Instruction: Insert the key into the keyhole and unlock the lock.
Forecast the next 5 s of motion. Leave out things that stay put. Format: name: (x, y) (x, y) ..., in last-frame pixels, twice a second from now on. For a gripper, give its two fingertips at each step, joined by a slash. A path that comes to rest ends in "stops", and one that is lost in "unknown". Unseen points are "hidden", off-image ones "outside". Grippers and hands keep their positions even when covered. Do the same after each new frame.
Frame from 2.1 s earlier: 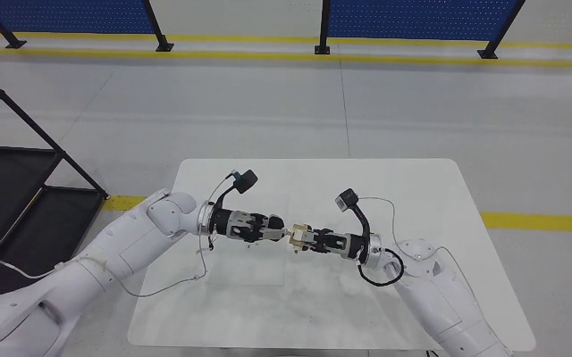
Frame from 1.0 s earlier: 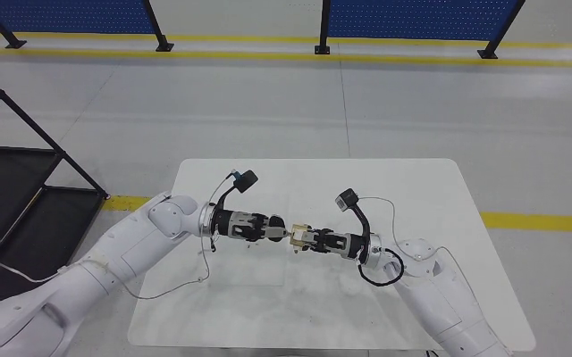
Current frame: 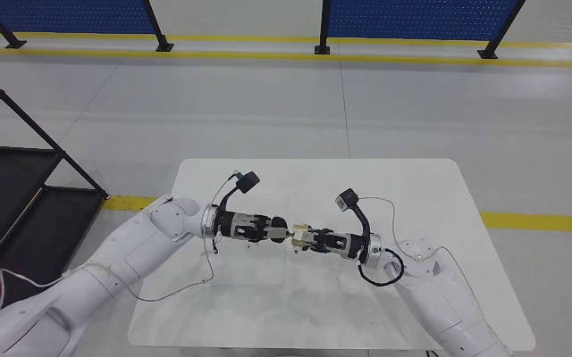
robot's left gripper: (289, 232)/(289, 232) (289, 232)/(289, 232) (289, 233)/(289, 233) (289, 234)/(289, 234) (288, 229)/(287, 234) (281, 226)/(275, 249) (281, 227)/(276, 247) (281, 232)/(273, 233) (283, 232)/(278, 238) (286, 234)/(285, 237) (285, 237)/(286, 239)

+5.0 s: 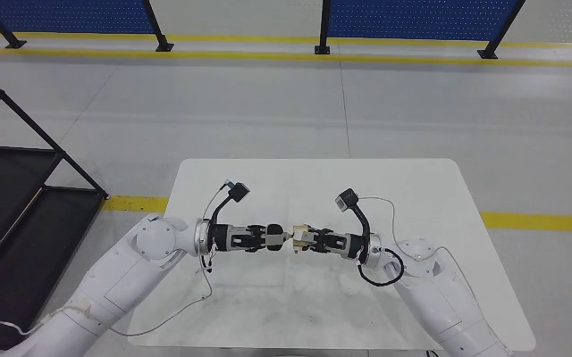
robot's left gripper: (285, 237)/(286, 239) (287, 236)/(287, 236) (287, 235)/(287, 235) (287, 236)/(287, 236) (287, 236)/(287, 236) (287, 237)/(287, 237) (288, 238)/(288, 238) (287, 232)/(288, 238) (281, 222)/(284, 241) (287, 230)/(288, 234) (289, 233)/(289, 234)

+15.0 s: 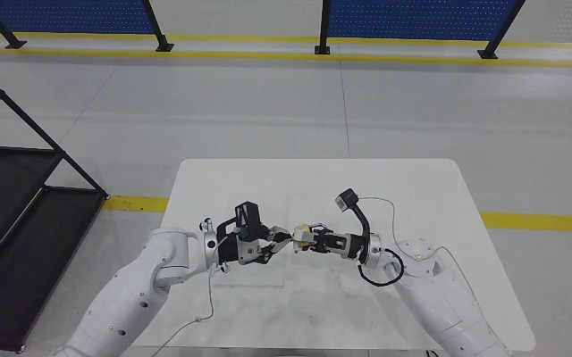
robot's left gripper: (293, 238)/(293, 239) (293, 238)/(293, 238) (292, 237)/(292, 237) (292, 236)/(292, 236) (292, 237)/(292, 237) (290, 237)/(291, 237) (290, 238)/(290, 239) (287, 236)/(287, 237) (283, 231)/(285, 238) (257, 202)/(274, 254) (236, 199)/(257, 247)

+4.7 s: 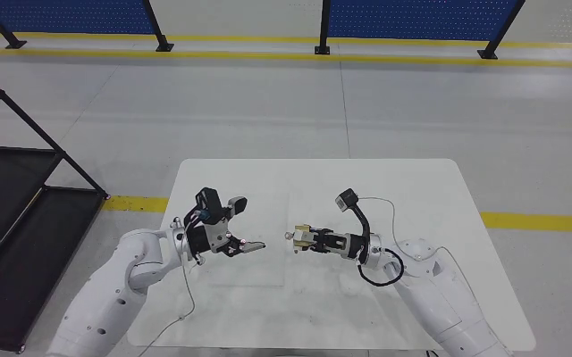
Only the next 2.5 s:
brass padlock: (306, 236) (306, 236) (314, 229) (322, 241) (322, 247) (310, 245)
small silver key: (290, 236) (290, 236) (301, 227) (313, 238) (316, 243) (302, 238)
robot's right gripper: (293, 236)/(293, 236) (293, 236)/(293, 236) (303, 227)/(303, 228) (320, 245)/(321, 246) (313, 241)/(327, 248) (306, 210)/(343, 221)

